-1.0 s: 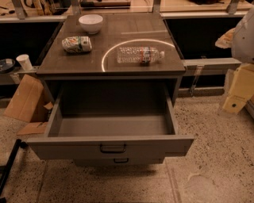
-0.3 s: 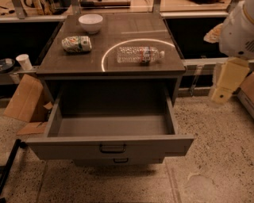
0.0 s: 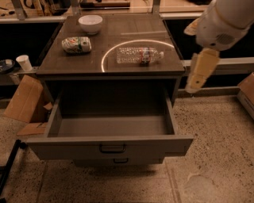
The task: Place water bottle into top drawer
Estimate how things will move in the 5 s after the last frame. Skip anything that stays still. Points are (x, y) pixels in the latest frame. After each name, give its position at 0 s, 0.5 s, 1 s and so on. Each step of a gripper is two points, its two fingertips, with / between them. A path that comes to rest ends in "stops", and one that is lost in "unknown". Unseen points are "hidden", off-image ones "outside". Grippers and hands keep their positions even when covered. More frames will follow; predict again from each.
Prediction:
robot gripper: (191, 91)/(185, 32) (178, 87)/(173, 32) (173, 84)/(169, 33) (171, 78)/(172, 31) (167, 73)/(171, 31) (160, 70)/(163, 31) (153, 69)/(155, 35) (147, 67)/(148, 42) (142, 63)/(143, 48) (142, 61)/(144, 45) (141, 65)/(143, 48)

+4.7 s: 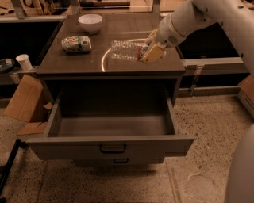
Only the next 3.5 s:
clear plastic water bottle: (137, 52) (135, 59) (133, 73) (130, 92) (128, 110) (129, 114) (130, 111) (130, 109)
robot gripper: (142, 61)/(144, 44) (141, 68)/(142, 50) (139, 82)/(140, 65) (136, 101)/(138, 84) (134, 119)/(135, 103) (134, 122)/(136, 107) (135, 120)/(137, 106) (135, 118)/(137, 103)

